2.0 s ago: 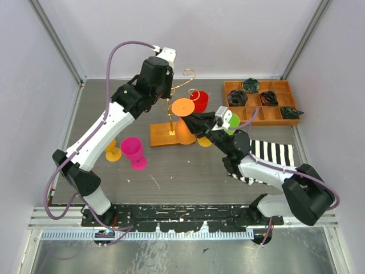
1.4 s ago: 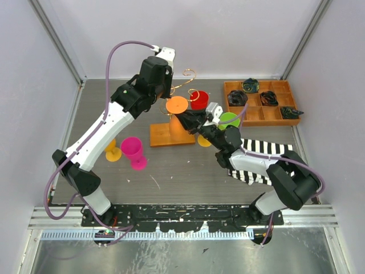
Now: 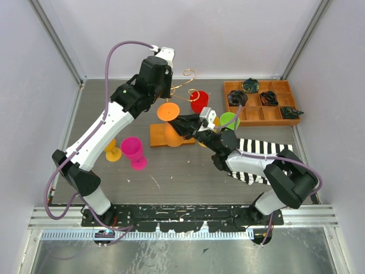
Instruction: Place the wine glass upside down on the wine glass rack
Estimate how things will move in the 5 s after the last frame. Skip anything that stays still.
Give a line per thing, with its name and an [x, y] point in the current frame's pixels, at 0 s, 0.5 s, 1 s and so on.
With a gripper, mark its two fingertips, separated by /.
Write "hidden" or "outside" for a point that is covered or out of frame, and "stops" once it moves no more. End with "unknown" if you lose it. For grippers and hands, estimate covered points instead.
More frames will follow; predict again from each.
orange wine glass: [172, 127] [174, 123] stops
robot's left gripper: [166, 85]/[168, 86] [166, 85]/[168, 86] [166, 85]/[168, 86] [166, 85]/[168, 86] [163, 86]/[172, 89] [159, 86]/[170, 88] [159, 85]/[171, 87] [146, 82]/[161, 83] [103, 116]/[121, 115] [105, 148]/[120, 147] [112, 152]/[124, 150]
robot's right gripper: [167, 118]/[168, 115] [172, 113]/[174, 111] [169, 111]/[171, 108] [169, 116]/[176, 108] [181, 128]/[190, 118] [191, 135]/[201, 125] [204, 144]/[215, 135] [210, 146]/[224, 142] [206, 161]/[224, 160] [210, 164]/[227, 165] [213, 165]/[230, 166]

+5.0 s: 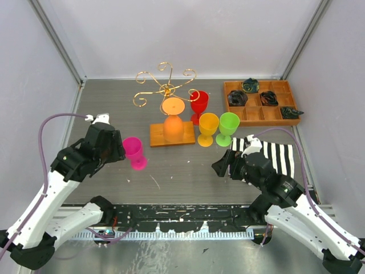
robot's left gripper: [112, 152]/[124, 150] [114, 151]/[124, 149] [106, 151]/[121, 147] [93, 152]/[111, 149] [90, 153]/[109, 150] [88, 153]/[107, 150] stops
robot's right gripper: [213, 165]/[230, 166] [213, 167]/[230, 168] [207, 170]/[222, 171] [183, 170]/[197, 166] [156, 173]/[167, 162] [138, 168]/[149, 155] [134, 164]/[145, 152] [133, 162]/[143, 151] [134, 157]/[141, 150] [135, 156]/[139, 152] [141, 160]/[141, 159]

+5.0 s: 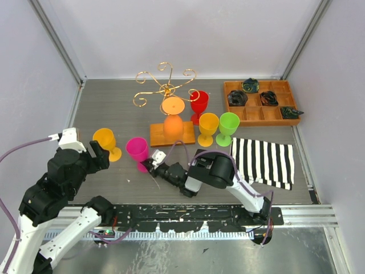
pink wine glass: [139, 154] [149, 169] [165, 182] [205, 155] [212, 147] [213, 151] [215, 153] [213, 153] [213, 159] [208, 162] [191, 161]
robot's left gripper: [88, 154]/[107, 150] [84, 155]/[105, 151] [87, 148]/[108, 147] [115, 137]/[132, 139] [136, 139]/[148, 140] [170, 151]/[181, 154] [179, 149]/[187, 151] [190, 153]/[193, 154] [190, 151]/[190, 151] [184, 148]/[184, 148] [163, 142]/[163, 142]
robot's right gripper: [141, 160]/[141, 159] [144, 179]/[145, 178] [163, 185]/[164, 183] [194, 159]/[196, 157] [197, 154]/[198, 152] [196, 156]/[197, 154] [195, 154]/[196, 153] [193, 154]/[195, 152] [192, 155]/[194, 152] [189, 161]/[196, 151] [192, 163]/[198, 155]

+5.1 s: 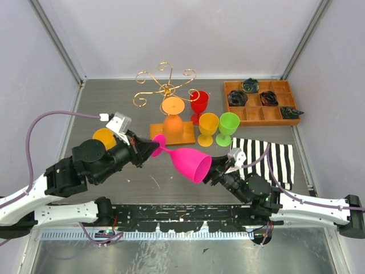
pink wine glass: [185, 161] [176, 167] [166, 164] [170, 175] [173, 178] [178, 180] [185, 186] [188, 189] stops
robot's left gripper: [158, 143]/[158, 143] [154, 145]/[154, 145] [144, 142]/[144, 142] [155, 151]/[155, 151] [157, 154]/[157, 154] [164, 155]/[164, 155] [177, 158]/[177, 158] stops
robot's right gripper: [192, 163]/[199, 157] [197, 176]/[207, 174] [198, 185]/[212, 183] [208, 177]/[227, 176] [197, 175]/[215, 169] [187, 170]/[198, 163] [181, 171]/[189, 166] [176, 173]/[182, 169] [176, 172]/[181, 170] [174, 171]/[179, 169] [176, 171]/[177, 170]

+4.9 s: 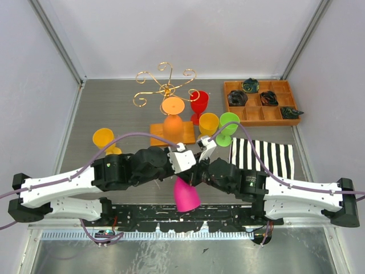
pink wine glass: [186, 190] [188, 189] [192, 189] [196, 189] [199, 189] [202, 189] [205, 190] stops
robot's left gripper: [178, 160]/[178, 160] [173, 153]/[178, 162] [168, 149]/[176, 160] [153, 120]/[170, 131] [131, 92]/[152, 97] [130, 89]/[148, 94] [143, 89]/[156, 94] [149, 90]/[155, 94] [151, 91]/[155, 93] [151, 91]/[156, 94] [152, 93]/[155, 95]
robot's right gripper: [176, 170]/[177, 170] [180, 170]/[181, 170] [188, 168]/[189, 168] [192, 169]/[193, 168] [195, 171]/[196, 170] [199, 171]/[200, 171] [201, 172]/[203, 172] [203, 172]/[205, 172] stops

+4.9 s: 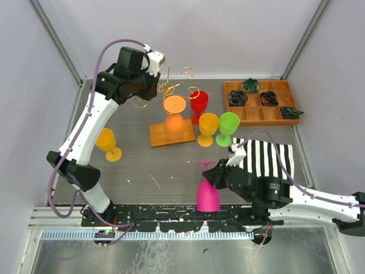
orange wine glass: [175, 119] [183, 119] [187, 118] [191, 118] stops
pink wine glass: [208, 191] [208, 191] [208, 191] [208, 192] [206, 188] [202, 181] [193, 163] [179, 148] [175, 131] [171, 126] [166, 122]
gold wire rack with wooden base: [169, 111] [172, 114] [174, 116] [175, 117] stops
robot's left gripper: [152, 92]/[155, 94] [156, 98]/[159, 99] [161, 102]/[164, 102] [159, 100]/[166, 100] [157, 96]/[166, 98] [128, 86]/[142, 88] [129, 90]/[144, 90] [136, 93]/[149, 92] stops
robot's right gripper: [204, 173]/[206, 173] [204, 173]/[206, 173] [205, 174]/[206, 174] [205, 174]/[206, 174] [204, 174]/[206, 174] [196, 166]/[197, 165] [189, 155]/[190, 153] [175, 142]/[177, 140] [173, 123]/[174, 122] [168, 118]/[169, 117] [162, 114]/[164, 113]

